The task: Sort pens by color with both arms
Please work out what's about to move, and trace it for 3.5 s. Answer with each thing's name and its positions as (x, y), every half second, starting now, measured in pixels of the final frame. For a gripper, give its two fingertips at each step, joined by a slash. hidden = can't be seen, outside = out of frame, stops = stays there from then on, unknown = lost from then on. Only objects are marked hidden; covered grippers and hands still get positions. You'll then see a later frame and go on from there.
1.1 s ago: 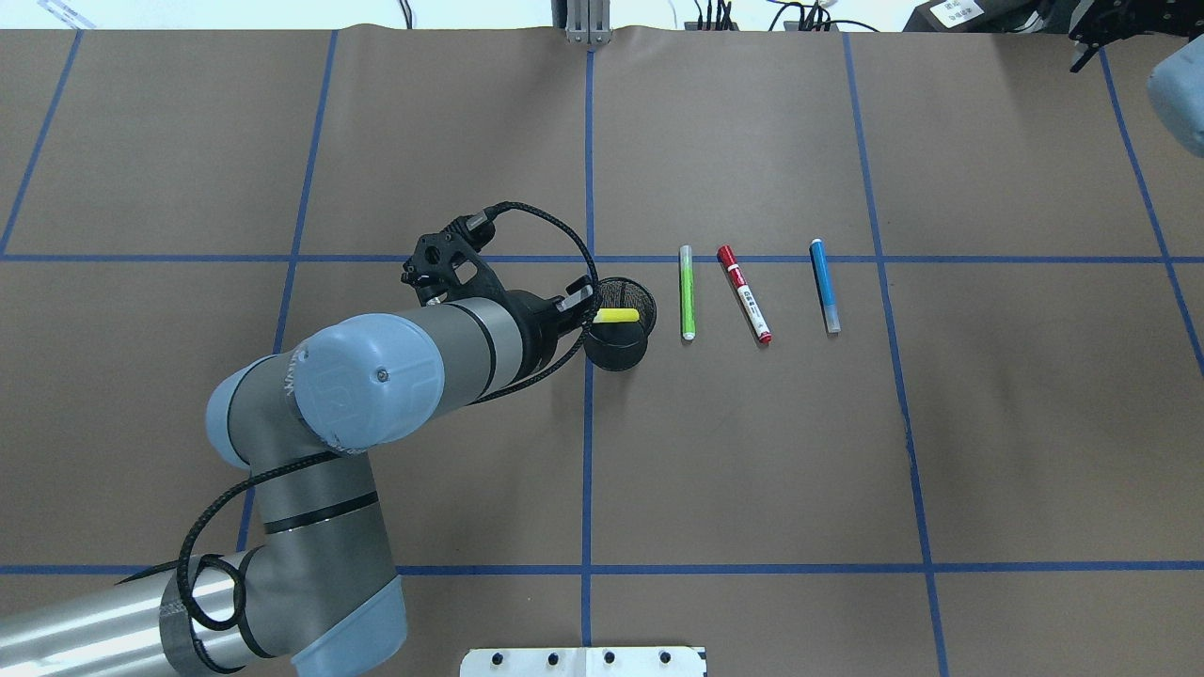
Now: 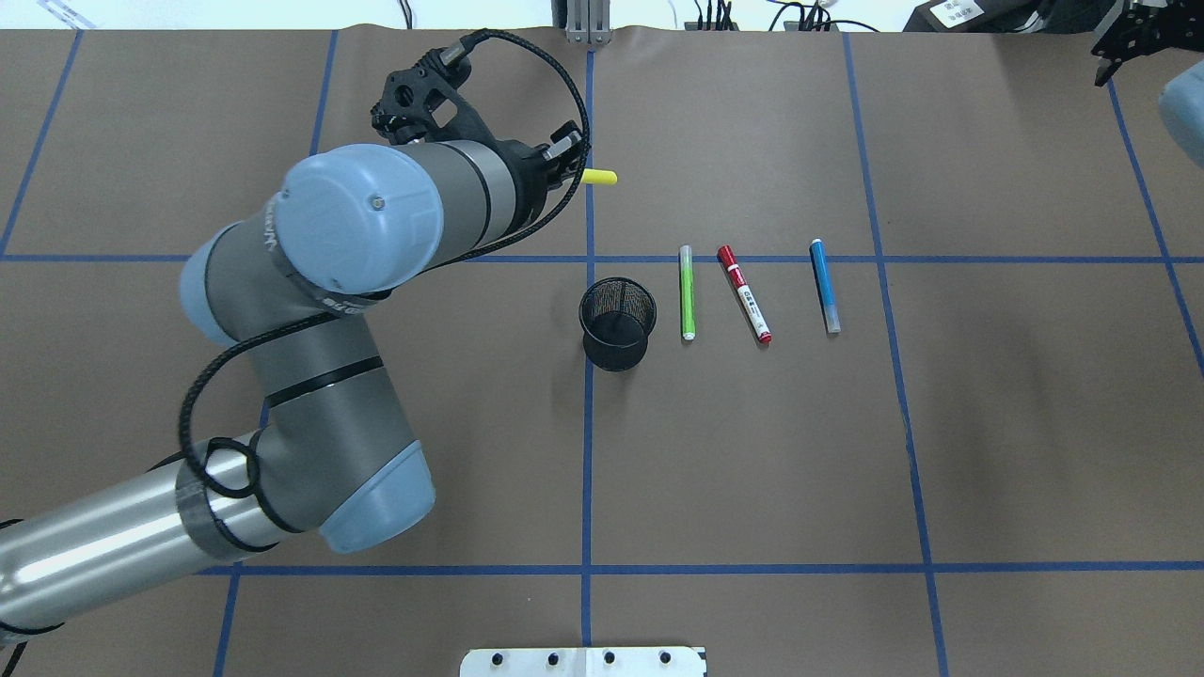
yellow highlighter pen: (570, 173) hidden hidden hidden hidden (615, 263) stops
robot's left gripper: (556, 177)/(567, 168) (601, 165)/(612, 156) (604, 204)/(617, 195) (582, 220)/(644, 183) (538, 194)/(611, 168) (359, 137)/(444, 121) (222, 92)/(310, 89) (105, 81)/(189, 90)
robot's right gripper: (1105, 84)/(1186, 99) (1108, 86)/(1195, 101) (1106, 82)/(1193, 98) (1105, 79)/(1192, 95) (1105, 83)/(1193, 99) (1105, 82)/(1197, 104) outside outside

